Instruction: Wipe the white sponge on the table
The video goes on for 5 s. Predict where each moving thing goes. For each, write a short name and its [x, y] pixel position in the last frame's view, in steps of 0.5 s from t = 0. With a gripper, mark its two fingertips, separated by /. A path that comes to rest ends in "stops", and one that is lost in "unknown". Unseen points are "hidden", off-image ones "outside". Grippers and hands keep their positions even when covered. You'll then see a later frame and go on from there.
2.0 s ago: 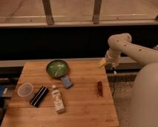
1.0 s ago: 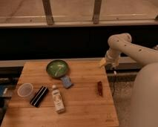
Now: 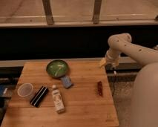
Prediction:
robot's right gripper: [99, 67]/[114, 64] [99, 67]/[113, 64] [85, 66]/[98, 61] [73, 69]/[86, 62] [74, 70]/[86, 63] [68, 75]/[79, 69] [64, 78]/[75, 72] [65, 78]/[75, 72] [64, 79]/[74, 74] [63, 81]/[73, 75] [63, 82]/[72, 77]

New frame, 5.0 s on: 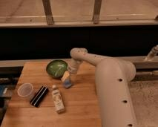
blue-gray sponge: [67, 82] [66, 83] [67, 84] [71, 83] [77, 82] [78, 82] [78, 82] [78, 82] [77, 82] [76, 82] [77, 80]
robot's right gripper: [63, 82]/[72, 77] [65, 81]/[69, 79] [66, 80]/[67, 80] [71, 79]/[72, 79] [79, 79]/[79, 79] [79, 79]/[79, 79] [79, 79]/[79, 79] [79, 79]/[79, 78] [74, 77]/[75, 76] [75, 77]/[75, 76] [80, 78]/[81, 78]

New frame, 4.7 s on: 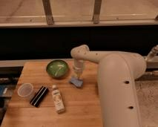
blue-gray sponge: [76, 82] [78, 79] [81, 76] [78, 77] [73, 80] [79, 86] [84, 81] [82, 77] [75, 81] [75, 85] [81, 82]
robot's right gripper: [76, 78]/[77, 77] [82, 77]/[83, 77] [84, 72]/[84, 71] [77, 70]/[77, 69] [71, 75]/[72, 74] [79, 82]/[80, 81] [88, 77]/[88, 76] [82, 71]/[82, 71] [74, 77]/[75, 76] [75, 85]/[76, 84] [85, 81]/[85, 80]

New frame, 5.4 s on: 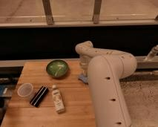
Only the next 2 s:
blue-gray sponge: [85, 79] [77, 76] [72, 84] [78, 89] [85, 83]
robot's right gripper: [85, 75]/[86, 75] [76, 72]/[77, 72] [71, 80]/[72, 80] [77, 85]/[78, 84] [85, 79]/[86, 78]

